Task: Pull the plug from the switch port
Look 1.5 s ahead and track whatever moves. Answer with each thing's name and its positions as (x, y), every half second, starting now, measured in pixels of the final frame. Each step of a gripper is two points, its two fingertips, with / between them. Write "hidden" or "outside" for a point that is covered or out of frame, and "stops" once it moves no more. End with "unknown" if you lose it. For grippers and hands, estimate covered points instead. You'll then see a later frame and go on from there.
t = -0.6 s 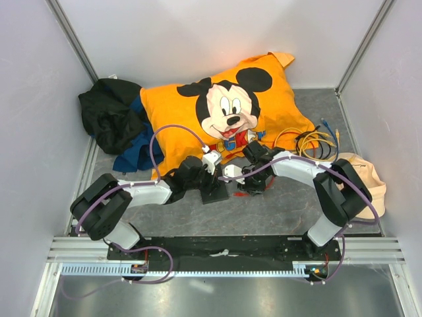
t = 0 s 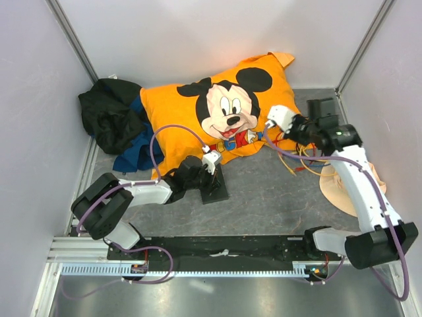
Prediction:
red network cable: (314, 141) (352, 119) (323, 148) (323, 147)
robot's right gripper: (292, 133)/(292, 133) (329, 122)/(329, 122) (297, 159)/(309, 147) (290, 110)/(310, 102)

